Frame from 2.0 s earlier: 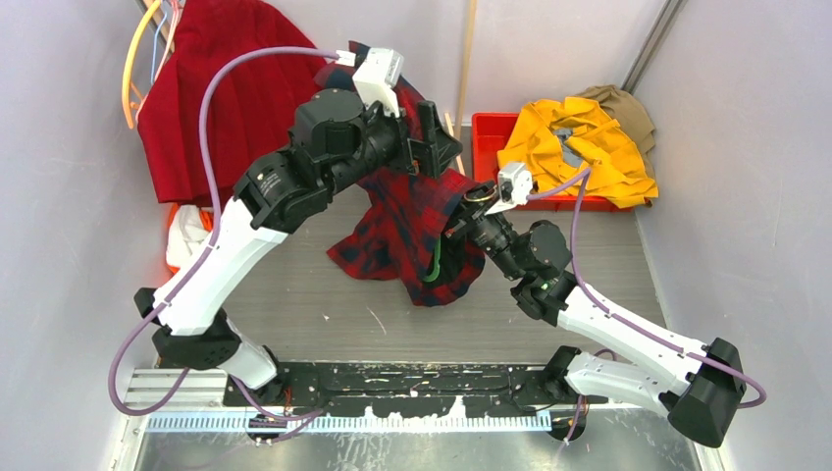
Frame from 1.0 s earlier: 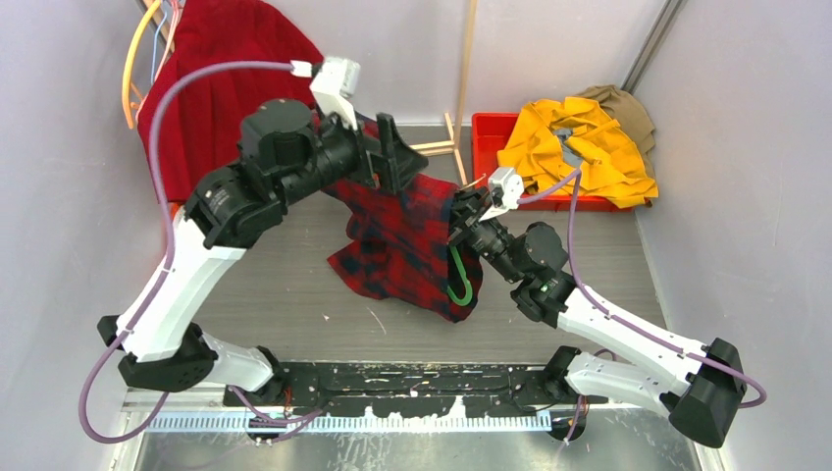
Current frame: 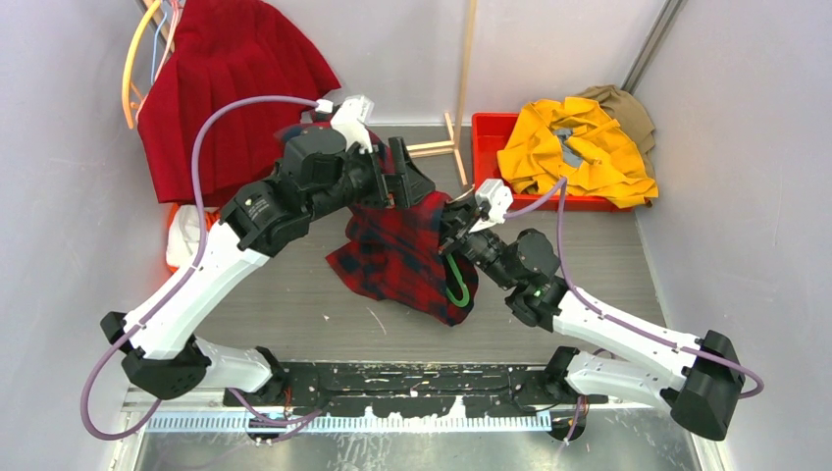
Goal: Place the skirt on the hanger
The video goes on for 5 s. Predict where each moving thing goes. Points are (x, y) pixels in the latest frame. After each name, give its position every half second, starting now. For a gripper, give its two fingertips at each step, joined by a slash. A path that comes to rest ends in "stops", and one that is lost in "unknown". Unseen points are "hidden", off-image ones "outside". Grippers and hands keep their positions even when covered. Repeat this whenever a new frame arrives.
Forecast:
red plaid skirt: (394, 232) (388, 218) (386, 211) (406, 219) (410, 215) (415, 202) (418, 197) (417, 199) (417, 200) (421, 198) (425, 170)
green hanger: (449, 255) (436, 250) (427, 248) (431, 262) (428, 266) (421, 258) (419, 254) (421, 255) (427, 257) (425, 258) (415, 233)
robot's left gripper: (393, 182)/(432, 182) (402, 181)/(433, 178) (404, 166)/(418, 163) (414, 176)/(425, 177) (419, 174)/(427, 175) (421, 170)/(426, 170) (426, 172)/(435, 173) (424, 179)/(438, 181) (429, 189)/(432, 190) (427, 192)/(430, 193) (422, 179)/(425, 181)
robot's right gripper: (408, 205)/(410, 203) (404, 207)/(406, 204) (398, 208)/(400, 205) (401, 235)/(410, 221) (398, 240)/(410, 224) (398, 237)/(405, 229) (396, 237)/(403, 228) (399, 239)/(406, 229) (402, 235)/(409, 226) (398, 238)/(417, 218) (416, 254)/(431, 237)

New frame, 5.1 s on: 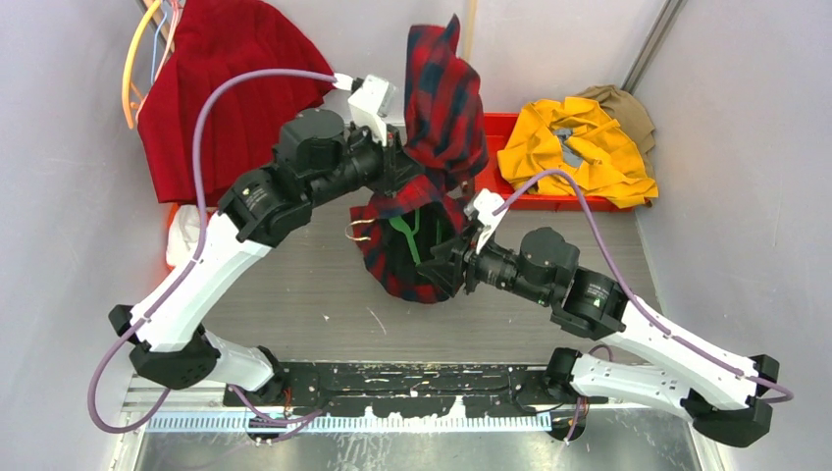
red plaid skirt: (426, 164) (428, 130) (425, 135) (411, 140) (402, 148) (419, 158) (425, 175) (428, 196) (430, 216) (438, 240) (445, 255)
green hanger: (412, 228) (417, 195) (415, 202) (405, 208) (402, 216) (409, 207) (409, 215) (405, 230) (402, 245) (416, 256) hidden
robot's left gripper: (418, 163)/(421, 164) (417, 125)/(420, 126) (408, 124)/(412, 125) (383, 126)/(386, 127) (390, 135)/(393, 136) (400, 122)/(404, 124) (406, 137)/(410, 139) (396, 169)/(399, 172) (399, 202)/(402, 204) (412, 235)/(414, 236) (424, 244)/(427, 246)
robot's right gripper: (417, 265)/(429, 249) (387, 314)/(402, 287) (375, 289)/(396, 263) (378, 270)/(385, 263) (394, 277)/(395, 276) (412, 306)/(413, 305) (411, 311)/(411, 310) (447, 243)/(447, 242) (440, 232)/(441, 232) (442, 226)/(442, 226) (436, 229)/(436, 229)

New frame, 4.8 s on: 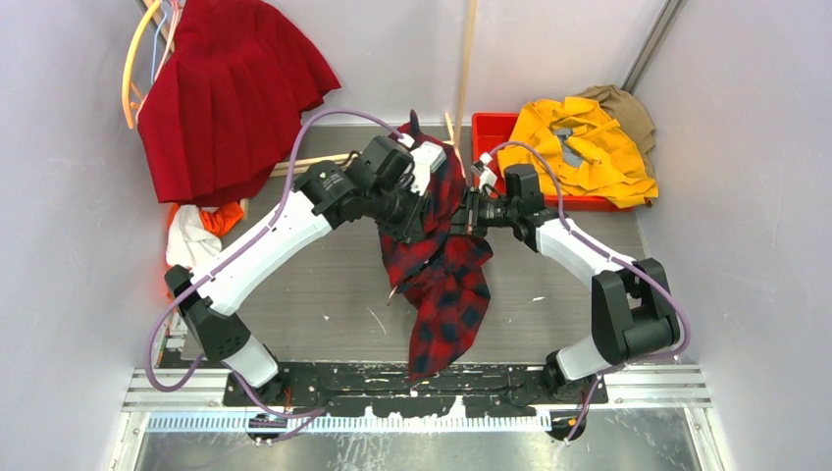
red plaid skirt: (438, 251) (458, 264) (459, 269) (461, 271) (468, 280) (468, 280) (468, 280) (459, 277) (431, 269) (418, 259) (422, 248)
green hanger: hidden hidden hidden hidden (443, 327) (443, 327) (443, 327) (442, 322) (435, 308) (439, 289) (448, 275)
robot's left gripper: (420, 243)/(422, 245) (416, 251)/(419, 252) (407, 314)/(410, 315) (417, 327)/(418, 327) (420, 338)/(421, 338) (420, 337)/(421, 337) (418, 336)/(420, 336) (418, 336)/(420, 336) (416, 329)/(417, 329) (424, 317)/(425, 316) (440, 300)/(441, 300)
robot's right gripper: (437, 231)/(437, 231) (437, 239)/(437, 240) (432, 247)/(438, 249) (444, 238)/(472, 237) (454, 206)/(485, 211) (479, 276)/(515, 283) (491, 257)/(526, 269) (485, 250)/(485, 250) (433, 233)/(433, 233) (371, 203)/(386, 202) (443, 209)/(465, 215)

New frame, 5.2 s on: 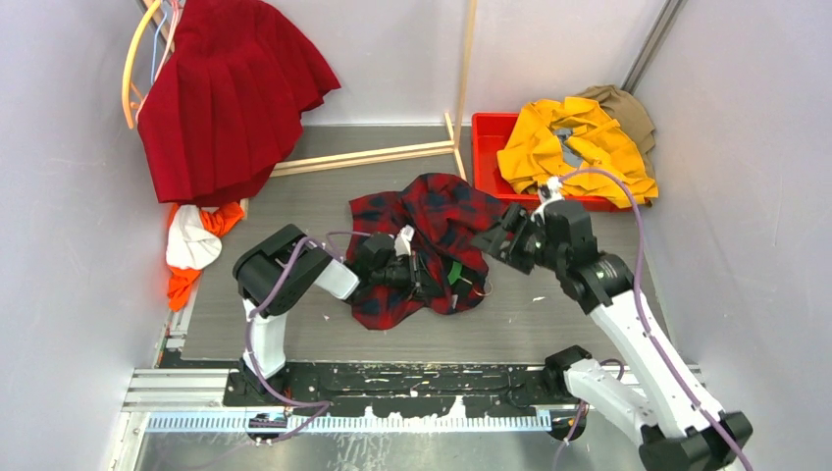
red plaid skirt: (424, 245) (425, 242) (425, 242) (425, 241) (425, 241) (424, 238) (431, 243) (456, 235) (458, 208) (453, 196) (447, 200)
green hanger: (451, 271) (455, 263) (455, 261) (456, 260) (456, 259) (459, 252) (469, 236) (475, 212) (469, 176) (462, 155) (461, 150)
robot's left gripper: (444, 295)/(445, 294) (449, 284)/(450, 283) (449, 284)/(450, 283) (449, 283)/(450, 282) (452, 281)/(452, 280) (456, 276)/(457, 275) (469, 266)/(470, 265) (474, 245)/(474, 243) (456, 243)/(458, 239) (437, 242)/(441, 240) (395, 194)/(402, 192)
robot's right gripper: (472, 242)/(492, 254) (489, 301)/(498, 314) (487, 289)/(494, 300) (489, 275)/(496, 286) (487, 273)/(492, 282) (487, 256)/(490, 260) (494, 222)/(495, 222) (495, 186)/(496, 186) (485, 147)/(485, 147) (472, 122)/(473, 122) (472, 120)/(473, 120)

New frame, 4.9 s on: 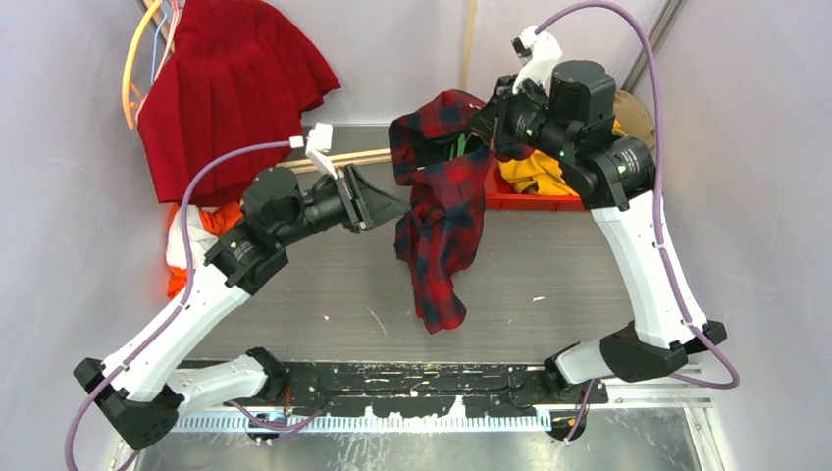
red plaid skirt: (445, 198) (464, 216) (459, 245) (465, 255) (471, 265) (479, 269) (479, 268) (452, 261) (413, 224) (403, 223) (422, 263)
green hanger: (458, 148) (490, 161) hidden hidden hidden hidden hidden hidden hidden hidden hidden
wooden clothes rack: (345, 72) (345, 72) (345, 72) (345, 72) (345, 72) (345, 73) (348, 84) (350, 100) (352, 113) (352, 124) (350, 134)
red pleated skirt: (226, 99) (226, 99) (226, 99) (226, 99) (226, 99) (226, 99) (223, 104) (223, 113) (225, 120) (226, 128) (225, 131)
bunch of yellow and pastel hangers: (147, 62) (147, 62) (147, 62) (147, 62) (147, 62) (147, 63) (144, 66) (142, 70) (146, 74) (145, 78) (143, 81)
robot's left gripper: (402, 203)/(408, 202) (378, 155)/(395, 150) (349, 139)/(368, 130) (344, 141)/(361, 132) (349, 150)/(366, 141) (350, 152)/(365, 144) (350, 164)/(365, 157) (351, 181)/(366, 174) (361, 195)/(376, 189) (363, 206)/(380, 201) (363, 223)/(381, 219)
robot's right gripper: (470, 119)/(470, 119) (503, 138)/(504, 137) (506, 159)/(506, 159) (507, 167)/(507, 167) (522, 185)/(523, 185) (532, 196)/(532, 195) (537, 194)/(538, 194) (502, 179)/(503, 178) (447, 132)/(447, 131) (439, 131)/(439, 130) (484, 163)/(485, 163)

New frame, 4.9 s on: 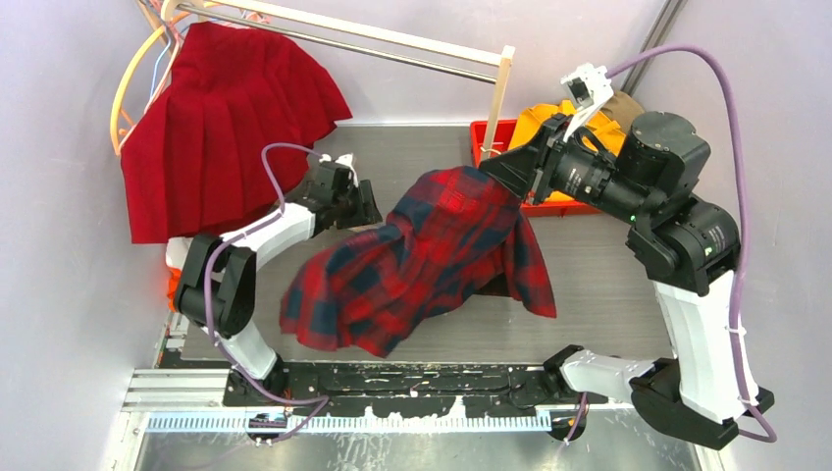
red plaid skirt: (420, 261) (439, 274) (429, 277) (412, 272) (404, 274) (392, 279) (386, 282) (377, 282) (364, 279) (348, 263) (337, 241)
green hanger: hidden hidden (463, 208) (445, 207) (428, 213) (416, 218) hidden hidden hidden hidden (352, 176)
robot's left gripper: (362, 222)/(380, 218) (367, 221)/(387, 220) (341, 201)/(369, 208) (349, 219)/(375, 234) (363, 227)/(386, 249) (373, 229)/(399, 255) (391, 242)/(393, 244) (388, 232)/(390, 234) (373, 236)/(376, 239) (356, 236)/(358, 239) (339, 199)/(342, 202)
robot's right gripper: (483, 161)/(483, 160) (485, 176)/(486, 175) (462, 179)/(462, 179) (434, 178)/(435, 178) (411, 187)/(411, 186) (397, 190)/(397, 190) (394, 191)/(394, 190) (400, 180)/(401, 180) (382, 170)/(390, 168) (387, 157)/(402, 154) (441, 149)/(456, 144)

